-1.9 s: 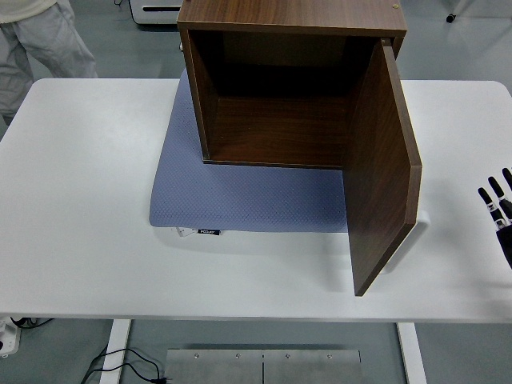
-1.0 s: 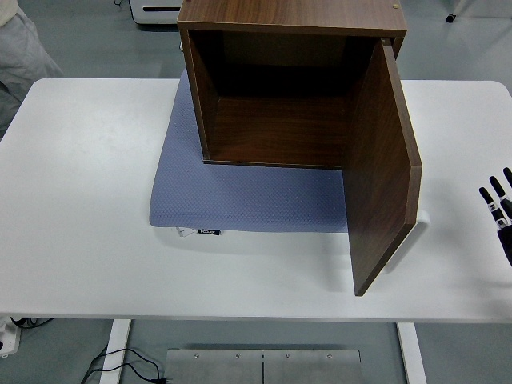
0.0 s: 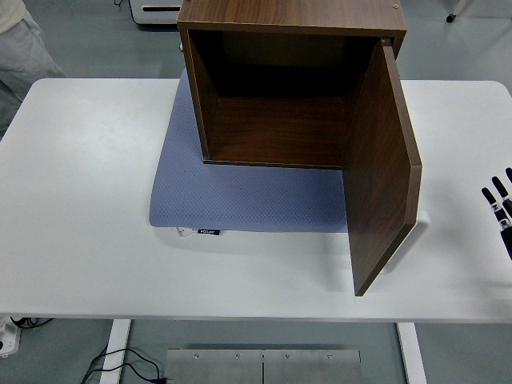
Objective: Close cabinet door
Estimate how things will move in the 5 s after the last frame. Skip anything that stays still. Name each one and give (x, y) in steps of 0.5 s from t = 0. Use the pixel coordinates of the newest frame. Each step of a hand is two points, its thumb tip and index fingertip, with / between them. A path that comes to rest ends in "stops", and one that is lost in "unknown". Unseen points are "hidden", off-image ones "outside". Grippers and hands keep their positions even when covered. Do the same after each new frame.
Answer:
wooden cabinet door with white handle: (381, 166) (381, 166) (381, 166) (381, 166) (376, 166) (363, 164) (342, 158) (322, 148) (313, 142) (304, 135) (298, 128)
black and white five-fingered robot hand: (504, 201)/(510, 168) (501, 201)/(510, 166) (485, 204)/(493, 163) (449, 218)/(451, 171) (416, 236)/(413, 184) (386, 251)/(375, 193) (356, 255)/(336, 192) (330, 252)/(310, 188) (319, 246)/(298, 184) (305, 238)/(285, 178) (296, 225)/(276, 168)

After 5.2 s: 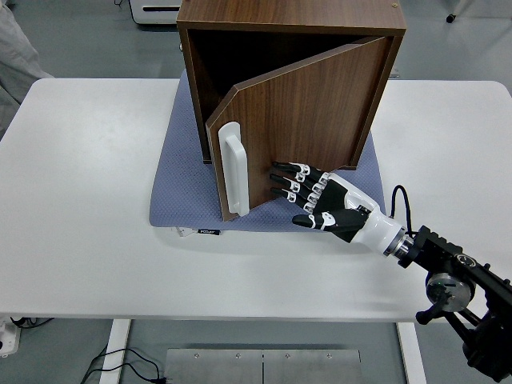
wooden cabinet door with white handle: (295, 125) (291, 117) (288, 108) (288, 102) (289, 98) stops
black and white five-fingered robot hand: (294, 219)/(274, 164) (277, 208)/(258, 155) (264, 182)/(250, 132) (250, 166)/(242, 121) (261, 149)/(260, 109) (281, 150)/(277, 108) (320, 170)/(309, 120) (376, 180)/(370, 131) (426, 195)/(426, 149) (467, 213)/(471, 169) (492, 221)/(497, 180)

